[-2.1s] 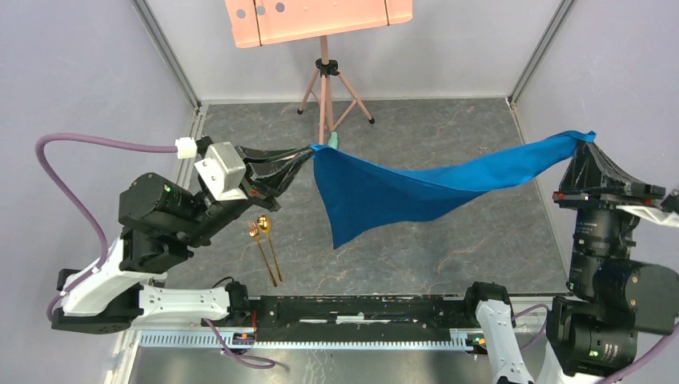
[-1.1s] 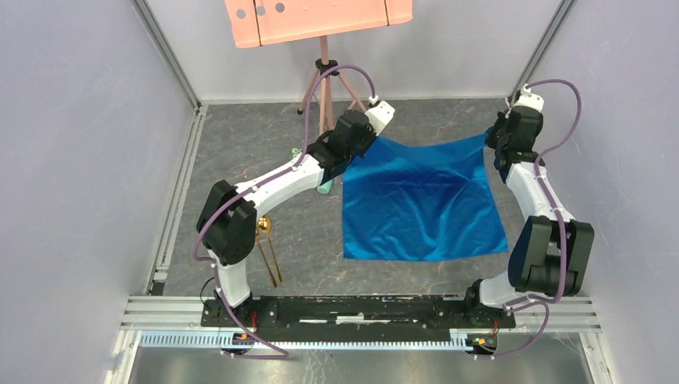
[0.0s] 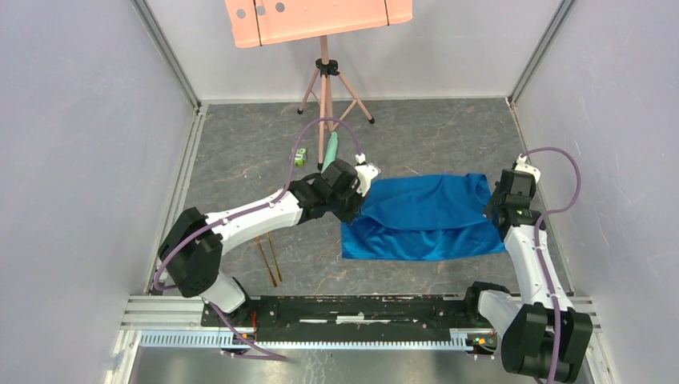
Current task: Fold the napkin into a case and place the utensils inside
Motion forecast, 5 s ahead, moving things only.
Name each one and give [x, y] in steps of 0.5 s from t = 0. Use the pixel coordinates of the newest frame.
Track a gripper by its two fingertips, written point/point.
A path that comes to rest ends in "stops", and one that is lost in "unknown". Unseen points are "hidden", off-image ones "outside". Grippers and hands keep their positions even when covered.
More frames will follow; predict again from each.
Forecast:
robot's left gripper: [360, 215]/[360, 215] [352, 220]/[352, 220] [329, 225]/[342, 235] [349, 195]/[367, 205] [350, 195]/[365, 201] [343, 200]/[358, 206] [343, 193]/[360, 199] [349, 185]/[360, 188] [343, 184]/[343, 184] [337, 171]/[351, 174] [342, 220]/[355, 226]
robot's right gripper: [496, 211]/[496, 211] [501, 223]/[501, 223] [490, 216]/[516, 230] [481, 187]/[504, 198] [477, 187]/[488, 193] [495, 183]/[495, 183] [496, 180]/[497, 180] [497, 177]/[497, 177] [507, 178]/[507, 178] [502, 171]/[523, 180] [510, 233]/[524, 245]

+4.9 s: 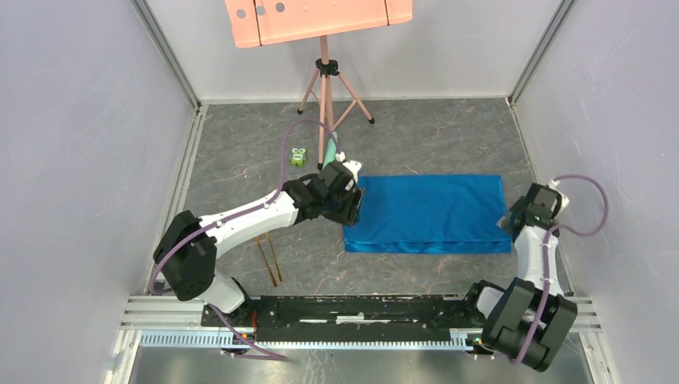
robot's left gripper: [342, 213]/[357, 219] [345, 230]/[356, 235] [344, 229]/[355, 234] [343, 229]/[356, 236] [346, 227]/[358, 237] [345, 231]/[355, 242] [348, 236]/[353, 241] [348, 235]/[350, 237] [349, 234]/[349, 234] [348, 241]/[348, 242] [347, 245]/[347, 246]
robot's right gripper: [507, 228]/[522, 240] [511, 232]/[519, 238] [508, 238]/[513, 242] [510, 238]/[510, 238] [512, 235]/[512, 235] [511, 235]/[511, 235] [510, 233]/[510, 233] [512, 231]/[512, 231] [514, 231]/[514, 231] [512, 239]/[512, 239] [510, 244]/[510, 244]

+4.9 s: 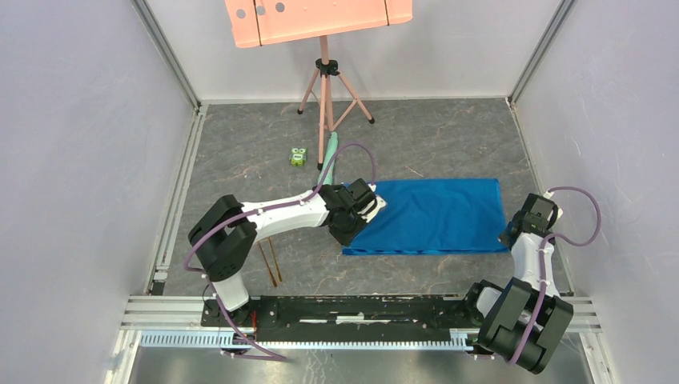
robot's left gripper: [347, 244]/[348, 245] [345, 248]/[345, 248] [344, 251]/[347, 255] [343, 216]/[360, 227] [346, 194]/[363, 199] [341, 194]/[359, 198] [365, 191]/[378, 194] [354, 189]/[369, 192] [375, 211]/[390, 216] [377, 225]/[392, 232] [357, 218]/[373, 222]
robot's right gripper: [509, 244]/[509, 244] [510, 245]/[510, 245] [509, 246]/[509, 246] [482, 191]/[507, 202] [458, 183]/[477, 191] [465, 181]/[487, 189] [473, 184]/[495, 193] [473, 185]/[495, 195] [484, 195]/[508, 204] [498, 203]/[520, 211] [497, 206]/[515, 212]

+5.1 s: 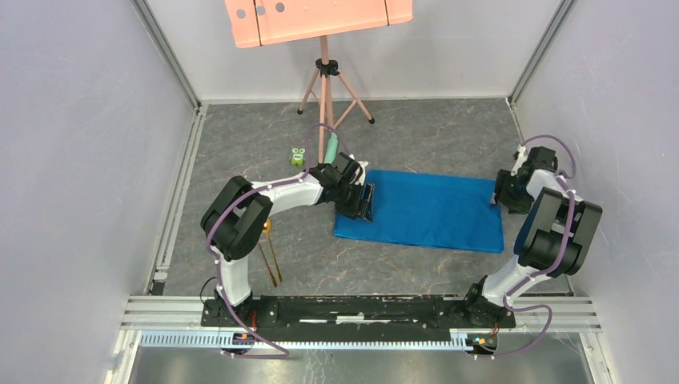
blue cloth napkin: [419, 210] [419, 210] [418, 209] [418, 209] [418, 209] [423, 208] [435, 211] [425, 209] [409, 210] [403, 212] [398, 214]
robot's left gripper: [356, 218]/[371, 220] [355, 218]/[370, 220] [354, 218]/[370, 221] [354, 218]/[369, 221] [354, 218]/[369, 221] [355, 219]/[370, 222] [362, 226]/[377, 230] [353, 195]/[370, 200] [325, 175]/[344, 183] [318, 177]/[338, 185] [315, 176]/[335, 184]
robot's right gripper: [492, 206]/[508, 211] [494, 215]/[506, 218] [495, 214]/[499, 215] [496, 207]/[509, 210] [491, 211]/[504, 214] [501, 209]/[501, 209] [515, 208]/[515, 208] [485, 192]/[485, 192] [415, 193]/[415, 193] [385, 196]/[385, 196] [374, 201]/[374, 201]

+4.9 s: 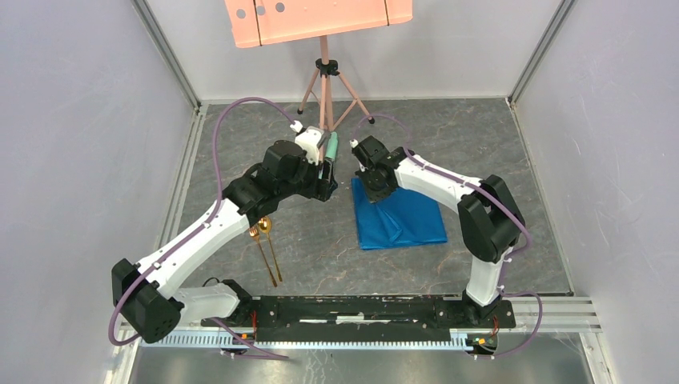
blue cloth napkin: [398, 214] [397, 214] [396, 215] [395, 215] [393, 216] [392, 216] [395, 215] [407, 209] [410, 205] [406, 201] [402, 196]
robot's left gripper: [315, 176]/[336, 184] [314, 175]/[334, 182] [313, 174]/[334, 182] [313, 175]/[334, 182] [313, 175]/[334, 182] [313, 175]/[333, 183] [320, 180]/[340, 187] [345, 205]/[360, 208] [364, 200]/[380, 203] [364, 198]/[377, 201] [351, 229]/[356, 230]
robot's right gripper: [374, 201]/[374, 201] [371, 203]/[371, 203] [370, 205]/[370, 205] [370, 203]/[370, 203] [367, 204]/[367, 204] [357, 211]/[360, 209] [366, 209]/[378, 205] [382, 235]/[388, 232] [413, 222]/[424, 218] [423, 218]/[431, 216] [402, 206]/[408, 203]

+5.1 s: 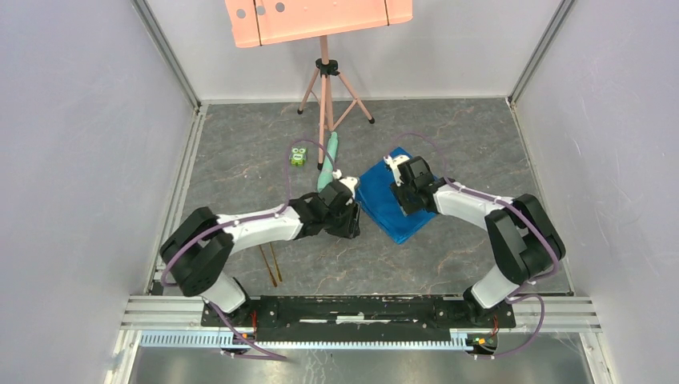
robot's left gripper: [347, 228]/[358, 231] [355, 184]/[371, 185] [364, 192]/[378, 193] [365, 214]/[371, 215] [357, 233]/[370, 234] [359, 228]/[366, 225] [362, 230]/[367, 227] [361, 232]/[365, 230] stops
robot's right gripper: [405, 207]/[413, 203] [385, 228]/[388, 226] [425, 220]/[436, 218] [424, 209]/[430, 208] [425, 205]/[439, 204] [434, 235]/[442, 238] [436, 228]/[444, 233] [434, 232]/[441, 236] stops

